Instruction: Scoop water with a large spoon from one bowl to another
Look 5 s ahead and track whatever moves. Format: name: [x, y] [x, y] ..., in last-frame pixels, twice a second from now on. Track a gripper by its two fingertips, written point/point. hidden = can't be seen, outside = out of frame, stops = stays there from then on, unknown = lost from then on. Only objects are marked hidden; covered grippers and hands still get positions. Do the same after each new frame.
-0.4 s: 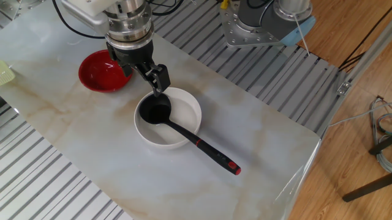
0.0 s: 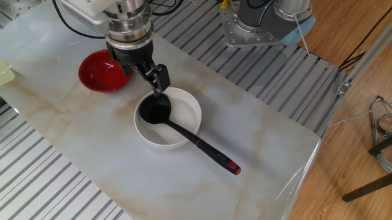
gripper: [157, 92]/[130, 74] [157, 92]/[130, 74] [157, 92]/[130, 74] [157, 92]/[130, 74] [157, 92]/[130, 74] [157, 92]/[130, 74] [157, 92]/[130, 74] [157, 92]/[130, 74] [157, 92]/[130, 74] [147, 91]/[135, 85] [140, 103]/[124, 101]

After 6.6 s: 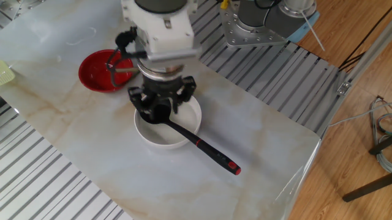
gripper: [173, 109]/[151, 113] [180, 119]/[159, 125] [196, 129]/[174, 138] [202, 133]/[181, 144] [205, 141]/[184, 151] [209, 141]/[190, 152] [213, 141]/[194, 153] [220, 143]/[202, 154] [223, 146]/[205, 157] [218, 152]/[211, 157] [215, 155]/[214, 155]

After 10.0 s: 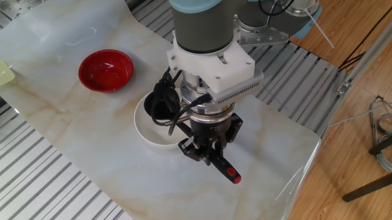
black ladle with red tip: [189, 133] [190, 134] [188, 133] [184, 130] [180, 126] [179, 126] [179, 125] [178, 121] [178, 122] [175, 112] [171, 106]
gripper: [215, 157]/[215, 157] [216, 159]/[215, 159] [215, 159]/[214, 159] [210, 155]/[210, 156] [206, 150]/[205, 150] [205, 150]/[205, 151] [205, 150]/[205, 150] [203, 145]/[203, 146] [203, 147]/[203, 147] [200, 139]/[200, 139] [196, 129]/[195, 130]

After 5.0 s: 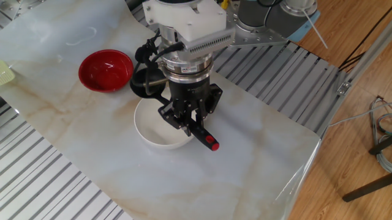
black ladle with red tip: [171, 106] [171, 105] [169, 103] [162, 96] [159, 92] [162, 97] [163, 99] [162, 98] [159, 93] [155, 88] [154, 87]
gripper: [196, 129]/[195, 129] [195, 129]/[194, 129] [192, 127]/[192, 127] [183, 117]/[182, 117] [182, 115]/[181, 115] [184, 119]/[183, 119] [184, 120]/[183, 120] [183, 118]/[182, 119] [178, 111]/[177, 111] [175, 107]/[175, 107] [174, 107]/[174, 107]

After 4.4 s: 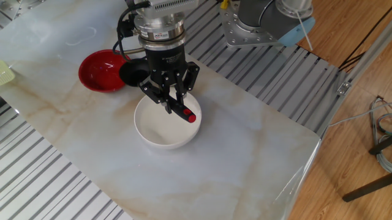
black ladle with red tip: [156, 88] [154, 87] [153, 86] [151, 84] [149, 79] [149, 79] [147, 79] [143, 79] stops
gripper: [176, 107]/[175, 108] [175, 107]/[174, 107] [174, 106]/[174, 107] [172, 103]/[171, 103] [169, 96]/[169, 96] [169, 96]/[168, 96] [168, 96]/[167, 96] [164, 98]/[163, 98] [160, 95]/[160, 95] stops

